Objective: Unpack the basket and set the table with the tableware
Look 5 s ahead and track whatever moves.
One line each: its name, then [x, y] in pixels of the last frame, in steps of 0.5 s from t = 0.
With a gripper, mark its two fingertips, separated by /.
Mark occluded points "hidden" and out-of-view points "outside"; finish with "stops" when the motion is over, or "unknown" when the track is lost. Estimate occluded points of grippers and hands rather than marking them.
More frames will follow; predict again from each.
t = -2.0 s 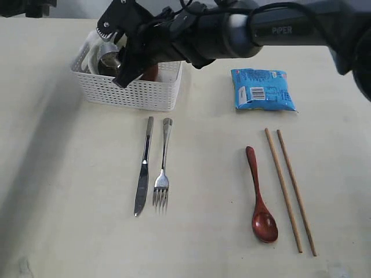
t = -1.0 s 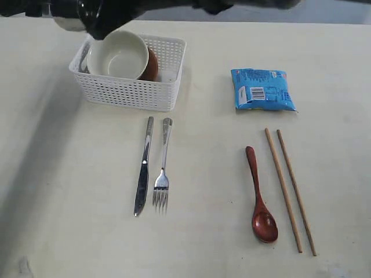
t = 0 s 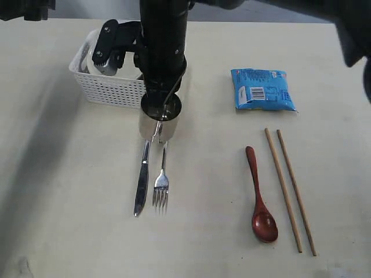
stainless steel cup: [159, 118] [155, 104] [162, 93] [162, 92] [158, 93] [157, 90] stops
white bowl: [118, 57] [118, 55] [120, 50] [121, 48] [121, 48] [122, 47] [123, 46] [123, 46] [123, 46] [123, 45] [125, 32]
white plastic basket: [128, 71] [128, 68] [131, 62] [133, 59] stops
robot's right gripper: [161, 101]/[162, 99] [159, 89]/[159, 87] [166, 77]/[167, 74] [163, 77]/[163, 75] [164, 85]/[165, 76] [164, 82]/[168, 65] [155, 47]/[161, 28] [140, 18]/[156, 8] [136, 36]/[157, 24] [143, 41]/[152, 36] [143, 18]/[144, 17]

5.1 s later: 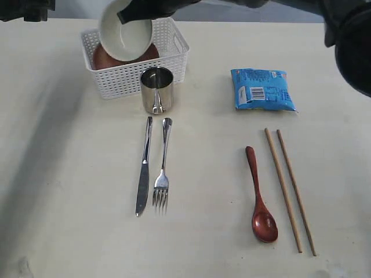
white bowl: [126, 30] [151, 0] [193, 0] [208, 131] [212, 156] [214, 155] [214, 159] [215, 163] [216, 166] stops
robot's right gripper: [142, 8]/[143, 7] outside outside [248, 128]/[250, 128] [247, 143]/[248, 143] [250, 144]/[251, 144] [247, 152]/[249, 152] [243, 154]/[252, 157] [247, 81]/[269, 85] outside [170, 18]/[187, 18]

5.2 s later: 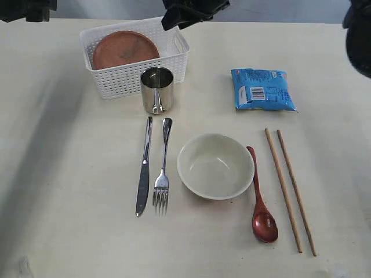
brown round plate: [126, 53] [126, 53] [126, 53] [126, 53] [125, 53] [126, 53] [121, 54] [121, 48] [122, 39] [126, 40] [130, 42]
robot's right gripper: [160, 26]/[176, 25] [137, 37]/[158, 33] [137, 44]/[157, 38] [134, 55]/[152, 46] [133, 44]/[152, 35] [134, 48]/[153, 39] [141, 43]/[143, 42] [136, 28]/[137, 28] [132, 9]/[133, 9] [140, 13]/[141, 13] [140, 15]/[141, 14]

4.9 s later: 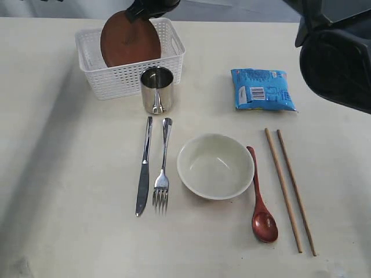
brown round plate: [130, 42] [130, 42] [134, 52] [134, 52] [134, 52] [131, 51] [127, 49] [129, 41] [118, 29] [127, 12] [146, 6]
white plastic basket: [130, 58] [130, 58] [130, 58] [130, 58] [130, 58] [128, 58] stops
robot's left gripper: outside outside outside/[62, 10] [45, 12]/[66, 19] [56, 32]/[79, 35] [53, 33]/[78, 36] [60, 44]/[83, 47] [63, 14]/[68, 15] outside outside outside
robot's right gripper: [140, 15]/[141, 14] [140, 15]/[141, 14] [140, 17]/[140, 17] [147, 20]/[147, 20] [147, 20]/[147, 20] [147, 20]/[147, 20] [146, 20]/[146, 20] [148, 6]/[148, 6] outside outside outside

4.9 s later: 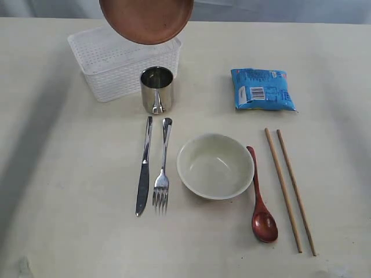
brown round plate: [146, 6] [148, 6] [200, 13] [229, 45] [214, 82] [209, 87] [215, 93] [214, 99] stops
blue snack packet: [263, 90] [263, 90] [263, 90] [263, 90] [263, 90] [263, 90] [267, 90] [275, 90] [277, 89] stops
robot's right gripper: outside outside outside [245, 47]/[249, 51] [229, 79]/[232, 84] [228, 83]/[232, 87] [229, 85]/[240, 94] [237, 81]/[254, 92] [250, 43]/[270, 51] [276, 71]/[302, 65] [265, 94]/[288, 88]

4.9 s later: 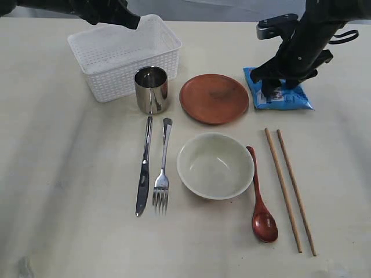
blue snack packet: [278, 89] [279, 89] [260, 65] [224, 70] [219, 79] [219, 87] [219, 94] stops
robot's left gripper: outside outside outside outside outside outside outside outside [63, 30]/[63, 30] [52, 25]/[52, 25] [52, 25]/[52, 25]
robot's right gripper: [264, 94]/[288, 87] [277, 93]/[277, 93] [271, 65]/[272, 65] [220, 70]/[220, 70] [209, 93]/[222, 85] [222, 58]/[225, 57] [220, 86]/[220, 85] [270, 21]/[271, 21] [312, 81]/[312, 80] [292, 121]/[292, 121] [280, 162]/[305, 159]

